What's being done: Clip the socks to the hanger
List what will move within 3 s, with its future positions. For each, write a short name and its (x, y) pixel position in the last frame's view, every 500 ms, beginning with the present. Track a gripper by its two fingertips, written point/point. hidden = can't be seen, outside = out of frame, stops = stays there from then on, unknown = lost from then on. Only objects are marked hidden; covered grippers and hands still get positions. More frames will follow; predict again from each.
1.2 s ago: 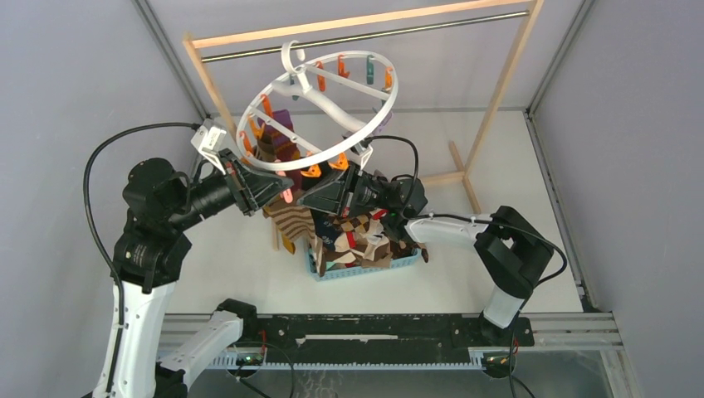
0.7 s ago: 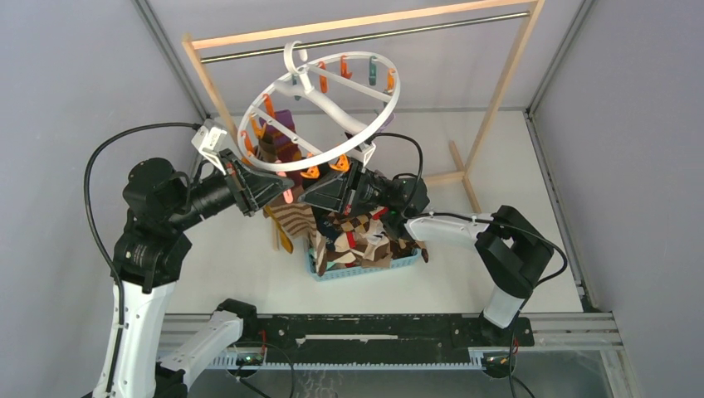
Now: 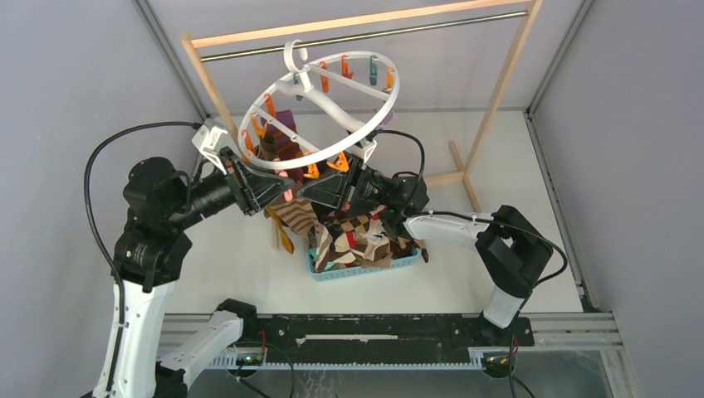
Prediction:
robot's left gripper: (290, 176)/(294, 179) (274, 178)/(297, 193) (227, 190)/(261, 199) (210, 212)/(241, 208) (217, 208)/(245, 199) (225, 202)/(254, 196) (223, 201)/(252, 194)
robot's right gripper: (297, 188)/(297, 188) (303, 189)/(297, 178) (347, 208)/(362, 199) (463, 189)/(493, 201) (499, 203)/(524, 223) (467, 195)/(496, 200) (468, 188)/(497, 193)

